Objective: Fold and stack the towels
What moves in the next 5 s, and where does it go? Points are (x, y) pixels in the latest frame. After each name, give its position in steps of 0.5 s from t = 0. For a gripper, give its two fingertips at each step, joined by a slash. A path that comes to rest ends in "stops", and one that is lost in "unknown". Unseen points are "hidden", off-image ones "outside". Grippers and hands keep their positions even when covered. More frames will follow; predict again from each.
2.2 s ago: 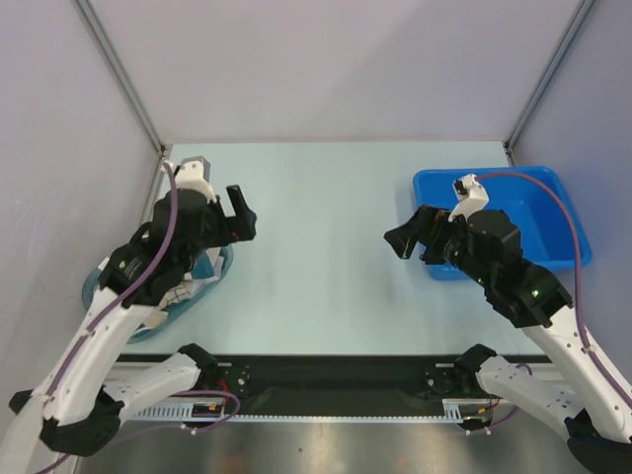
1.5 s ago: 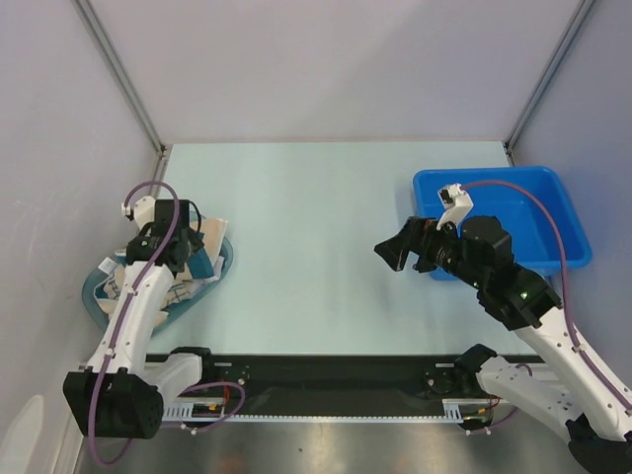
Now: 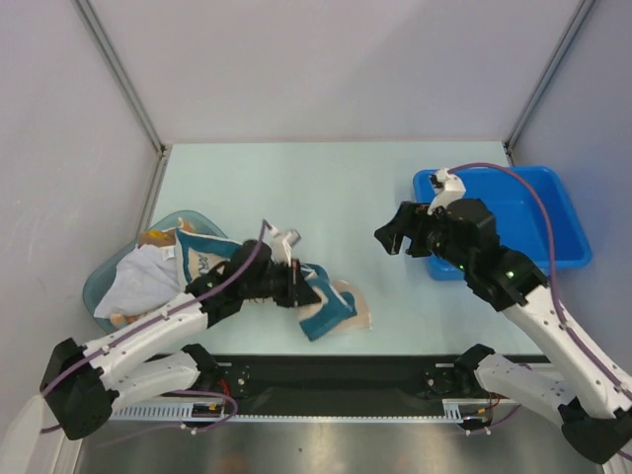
teal and beige Doraemon towel: (272, 286) (275, 288) (275, 288) (275, 288) (301, 296) (317, 298) (317, 298) (317, 298) (322, 290) (327, 281) (331, 274)
robot's left gripper: (319, 296)/(320, 296) (235, 235)/(264, 225) (190, 246)/(221, 229) (196, 243)/(228, 228) (227, 244)/(256, 237) (238, 278)/(264, 272) (243, 275)/(269, 271) (244, 272)/(271, 270) (261, 243)/(290, 248) (256, 238)/(283, 246) (253, 239)/(274, 240)
robot's right gripper: (376, 232)/(403, 230) (300, 231)/(316, 225) (260, 260)/(272, 249) (280, 265)/(280, 265) (372, 289)/(372, 289) (338, 254)/(351, 249) (304, 252)/(310, 247) (301, 248)/(301, 248) (355, 208)/(355, 208) (361, 207)/(361, 207) (363, 209)/(363, 209)

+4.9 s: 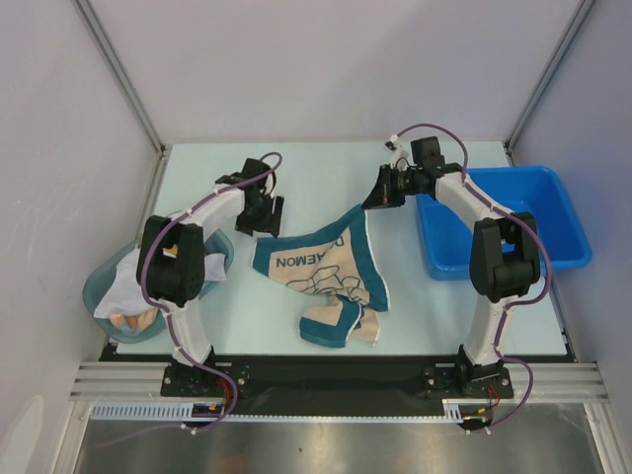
teal and beige Doraemon towel: (331, 274) (331, 274) (331, 263) (331, 207) (339, 224) (333, 239) (333, 198) (330, 207) (329, 191) (330, 211) (332, 224)
robot's left gripper: (253, 235)/(276, 236) (254, 245)/(272, 245) (264, 227)/(264, 227) (232, 104)/(232, 104) (220, 168)/(220, 168) (190, 160)/(190, 160) (221, 81)/(221, 81) (273, 82)/(273, 82) (276, 89)/(276, 89) (276, 155)/(276, 155) (278, 184)/(278, 184)
robot's right gripper: (363, 207)/(363, 207) (364, 212)/(364, 212) (370, 203)/(370, 203) (406, 113)/(406, 113) (480, 182)/(480, 182) (517, 163)/(517, 163) (475, 77)/(475, 77) (383, 64)/(383, 64) (382, 94)/(382, 94) (386, 135)/(386, 135) (388, 173)/(388, 173)

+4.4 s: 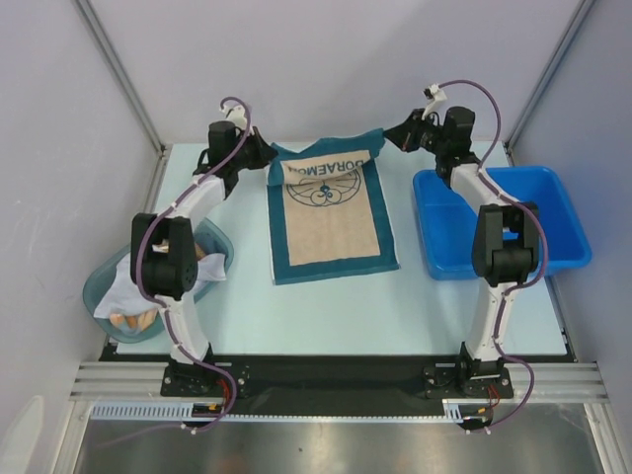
teal and beige Doraemon towel: (330, 209) (332, 224) (331, 226) (332, 227) (331, 228) (331, 229) stops
robot's left gripper: (276, 152)/(276, 152) (278, 179)/(278, 179) (278, 210)/(278, 210) (285, 233)/(285, 233) (281, 239)/(281, 239) (274, 255)/(285, 254) (268, 249)/(287, 246) (277, 243)/(294, 241) (278, 261)/(293, 259) (276, 286)/(291, 285) (274, 283)/(288, 281)
robot's right gripper: (385, 133)/(385, 133) (388, 168)/(388, 168) (392, 190)/(392, 190) (391, 209)/(391, 209) (393, 217)/(393, 217) (391, 228)/(394, 227) (376, 208)/(382, 206) (361, 214)/(365, 212) (370, 240)/(374, 239) (382, 258)/(387, 256) (383, 255)/(387, 254)

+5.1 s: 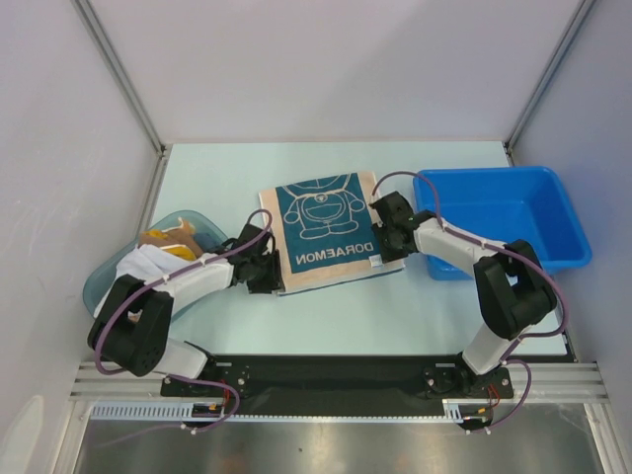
robot's left gripper: (272, 291)/(284, 289) (263, 291)/(272, 289) (268, 277)/(281, 274) (272, 295)/(281, 293) (262, 265)/(281, 262) (257, 178)/(273, 178) (261, 173)/(272, 175) (261, 182)/(274, 187) (259, 187)/(271, 191) (266, 188)/(271, 190) (271, 188)/(271, 188)
robot's right gripper: (384, 260)/(388, 259) (382, 274)/(386, 273) (384, 275)/(389, 274) (391, 262)/(394, 262) (386, 268)/(393, 267) (366, 169)/(376, 167) (372, 174)/(378, 173) (368, 176)/(375, 174) stops

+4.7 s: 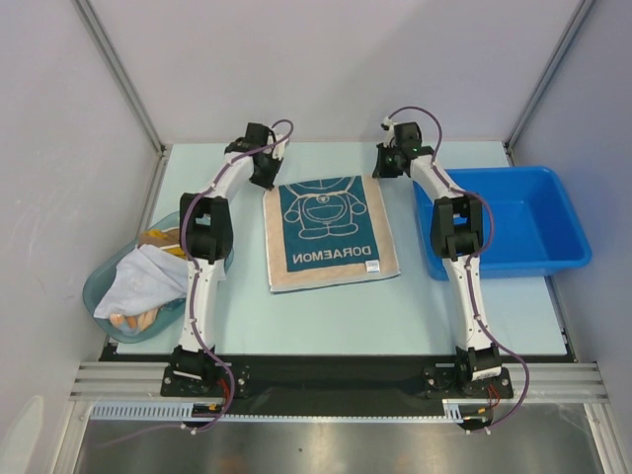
teal and beige Doraemon towel: (330, 234) (330, 233) (329, 229) (329, 230) (330, 234) (332, 249) (334, 255) stops
robot's left gripper: (271, 189)/(271, 189) (271, 188)/(271, 188) (265, 180)/(265, 180) (263, 184)/(263, 184) (262, 192)/(262, 192) (266, 232)/(266, 232) (271, 264)/(271, 264) (261, 274)/(275, 276) (273, 293)/(281, 292) (266, 283)/(283, 279) (263, 291)/(274, 288)
robot's right gripper: (375, 176)/(375, 176) (372, 175)/(372, 175) (376, 164)/(376, 164) (379, 167)/(379, 167) (386, 177)/(386, 177) (397, 209)/(397, 209) (398, 237)/(398, 237) (405, 243)/(409, 243) (388, 256)/(391, 256) (388, 258)/(393, 258) (376, 238)/(397, 237)

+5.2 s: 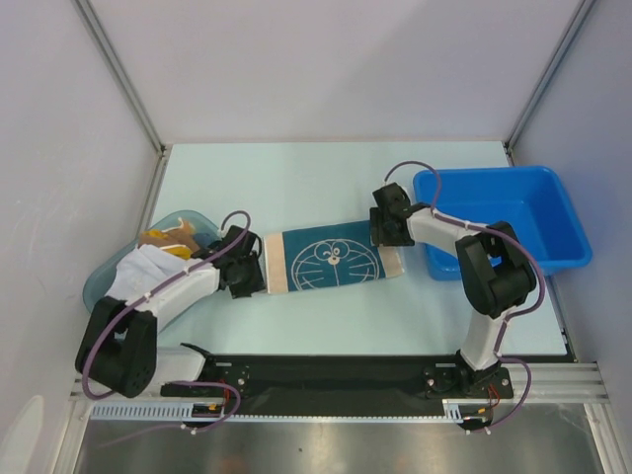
teal and beige Doraemon towel: (334, 256) (317, 265) (317, 265) (317, 265) (317, 265) (318, 266) (326, 263) (355, 251) (400, 233) (437, 220) (448, 218)
robot's left gripper: (250, 293)/(262, 289) (244, 261)/(259, 255) (248, 289)/(262, 284) (244, 290)/(258, 285) (243, 277)/(258, 272) (248, 281)/(262, 276) (254, 281)/(271, 274) (251, 257)/(270, 251) (250, 257)/(269, 252) (252, 257)/(271, 251) (256, 236)/(276, 230)
robot's right gripper: (377, 244)/(398, 243) (360, 265)/(381, 264) (370, 269)/(396, 273) (379, 269)/(388, 271) (369, 267)/(387, 271) (368, 264)/(376, 266) (378, 252)/(378, 252) (395, 230)/(395, 230) (446, 209)/(446, 209) (492, 208)/(492, 208) (507, 207)/(507, 207)

